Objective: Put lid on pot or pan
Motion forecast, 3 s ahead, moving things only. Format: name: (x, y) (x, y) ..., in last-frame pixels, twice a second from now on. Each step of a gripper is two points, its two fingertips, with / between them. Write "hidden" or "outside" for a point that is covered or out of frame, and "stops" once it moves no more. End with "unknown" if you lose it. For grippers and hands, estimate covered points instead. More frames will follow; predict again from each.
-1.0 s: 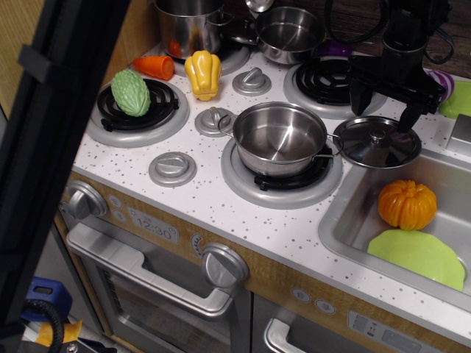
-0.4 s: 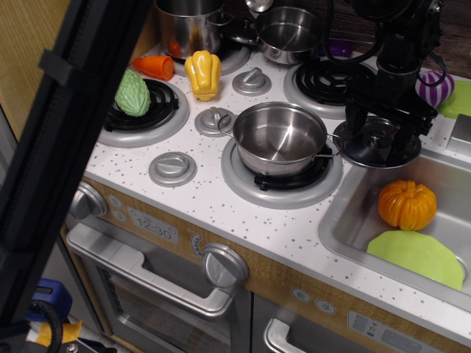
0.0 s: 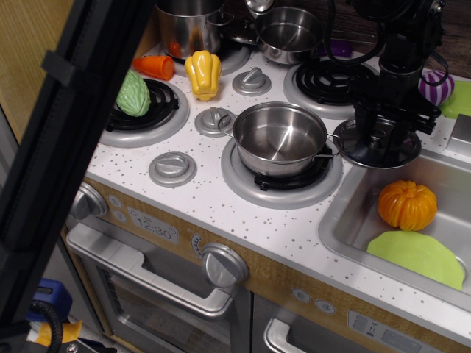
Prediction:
round steel lid: (377, 142) (380, 134) (390, 96) (357, 107) (319, 104) (286, 120) (277, 131)
black robot gripper: (361, 138)/(393, 149) (369, 129)/(387, 136) (379, 90)/(397, 98) (347, 101)/(366, 109) (310, 99)/(328, 107) (277, 113)/(294, 121) (259, 121)/(289, 134)

